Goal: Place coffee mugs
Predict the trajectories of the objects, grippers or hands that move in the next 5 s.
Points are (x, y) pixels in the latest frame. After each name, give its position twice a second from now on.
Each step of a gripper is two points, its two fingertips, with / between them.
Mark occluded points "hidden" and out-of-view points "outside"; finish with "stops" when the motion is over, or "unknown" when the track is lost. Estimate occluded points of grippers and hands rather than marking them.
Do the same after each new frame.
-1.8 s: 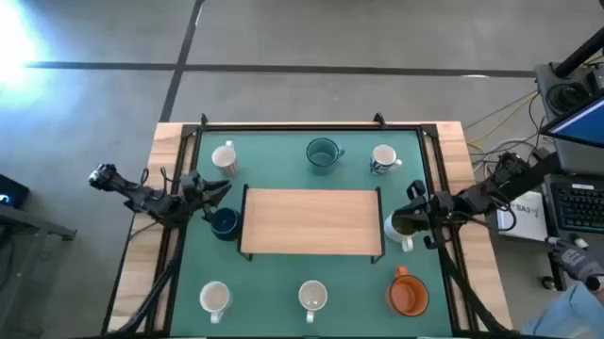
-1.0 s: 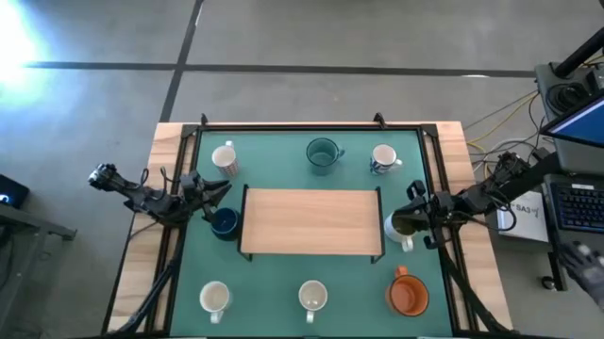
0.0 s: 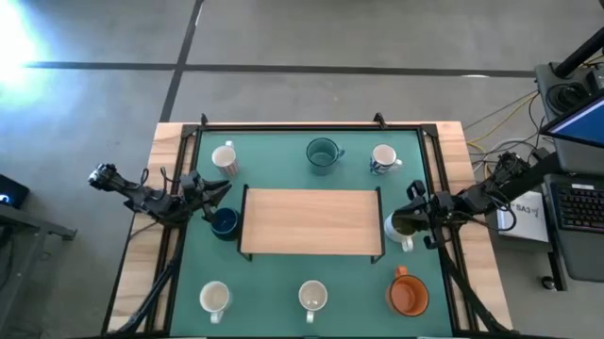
robot's right gripper: (391, 220)/(389, 216) (391, 220)/(389, 216) (390, 220)/(389, 216) (391, 220)/(390, 216) (393, 217)/(392, 214) (390, 188)/(390, 184) (393, 167)/(395, 164) (390, 154)/(392, 152) (384, 148)/(387, 147) stops

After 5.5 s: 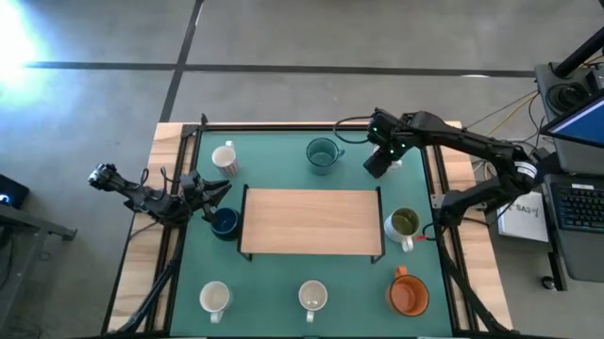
white mug with blue pattern: (383, 159) (383, 159) (384, 159) (389, 157) (384, 148) (367, 156) (362, 182) (363, 194) stops
robot's right gripper: (377, 159)/(379, 157) (375, 162)/(379, 158) (373, 162)/(377, 158) (375, 160)/(376, 160) (380, 153)/(381, 153) (365, 165)/(365, 165) (370, 190)/(369, 189) (370, 200)/(370, 199) (371, 203)/(370, 202) stops

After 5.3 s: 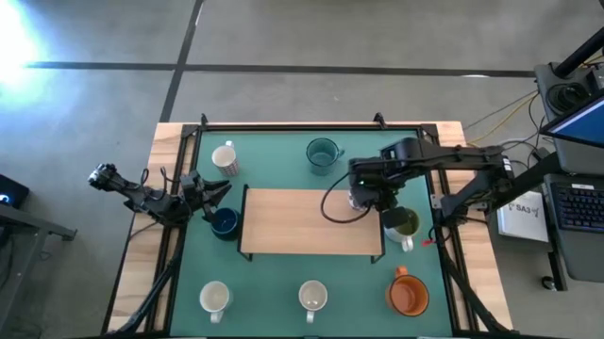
robot's left gripper: (229, 181)/(231, 185) (229, 181)/(230, 184) (222, 171)/(224, 173) (216, 168)/(216, 171) (203, 145)/(205, 149) (194, 135)/(196, 138) stops
robot's right gripper: (373, 206)/(370, 202) (362, 201)/(360, 197) (344, 182)/(344, 178) (335, 169)/(337, 162) (330, 149)/(335, 145) (323, 153)/(328, 150) (317, 161)/(322, 158) (310, 160)/(315, 157) (311, 164)/(316, 161) (318, 164)/(318, 164) (324, 165)/(324, 164)

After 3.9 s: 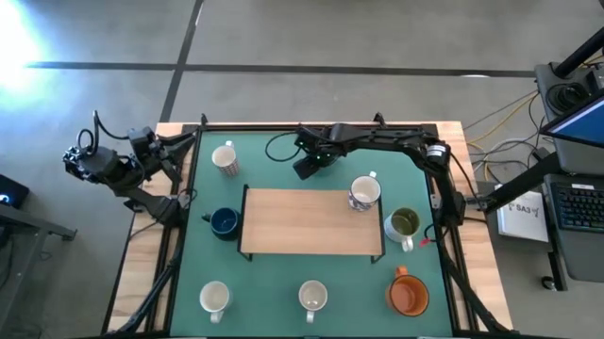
teal glass mug: (323, 156) (326, 158) (329, 159) (327, 160) (324, 176) (327, 187) (329, 193) stops
robot's left gripper: (195, 136)/(197, 139) (195, 136)/(197, 139) (195, 136)/(197, 139) (197, 138)/(199, 141) (201, 141)/(204, 144) (204, 142)/(206, 145) (203, 142)/(206, 145) (204, 142)/(206, 145) (204, 143)/(206, 146) (204, 143)/(206, 146) (209, 148)/(211, 152)
robot's right gripper: (310, 164)/(315, 160) (315, 162)/(315, 162) (323, 166)/(323, 166) (326, 167)/(326, 167) (325, 191)/(325, 190) (331, 201)/(331, 200) (334, 209)/(334, 208) (334, 211)/(333, 207) (335, 210)/(334, 208) (339, 210)/(338, 207) (337, 203)/(337, 200)

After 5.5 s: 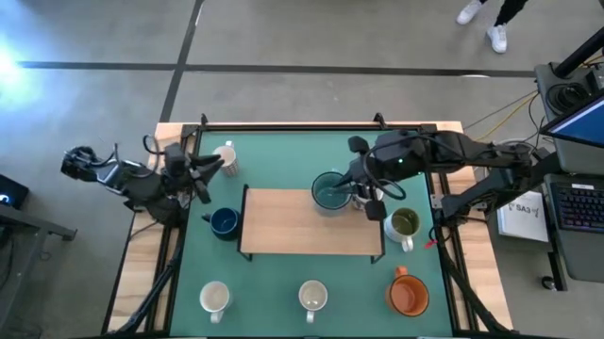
robot's left gripper: (224, 158)/(226, 161) (245, 162)/(248, 165) (237, 162)/(240, 166) (227, 158)/(232, 163) (231, 158)/(236, 163) (233, 162)/(233, 162) (234, 149)/(234, 149) (251, 151)/(251, 151) (255, 184)/(255, 184) (270, 193)/(270, 193) (265, 199)/(266, 200)
robot's right gripper: (333, 191)/(333, 188) (331, 189)/(331, 185) (332, 188)/(331, 185) (335, 190)/(334, 186) (339, 193)/(338, 187) (340, 193)/(339, 188) (343, 193)/(342, 189) (359, 195)/(359, 191) stops

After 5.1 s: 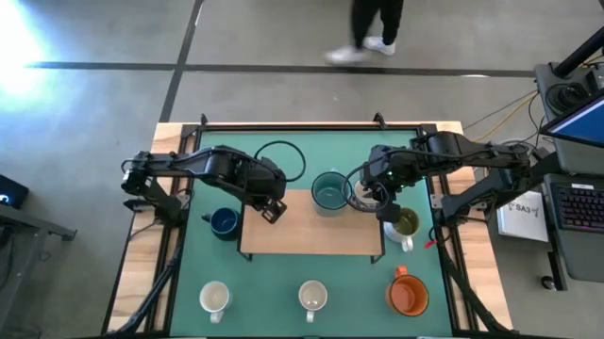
robot's left gripper: (265, 198)/(266, 199) (265, 197)/(266, 198) (264, 201)/(265, 202) (259, 205)/(262, 208) (265, 202)/(267, 204) (281, 207)/(283, 210) (291, 210)/(293, 213) (288, 224)/(289, 228) (281, 235)/(281, 240) (276, 240)/(276, 245) (275, 239)/(275, 244)
robot's right gripper: (364, 196)/(364, 192) (364, 196)/(364, 192) (364, 196)/(364, 192) (364, 196)/(364, 192) (364, 196)/(364, 192) (372, 205)/(372, 201) (395, 235)/(395, 231) (402, 262)/(403, 258) (408, 286)/(411, 281) (417, 303)/(423, 295) (427, 300)/(433, 293)

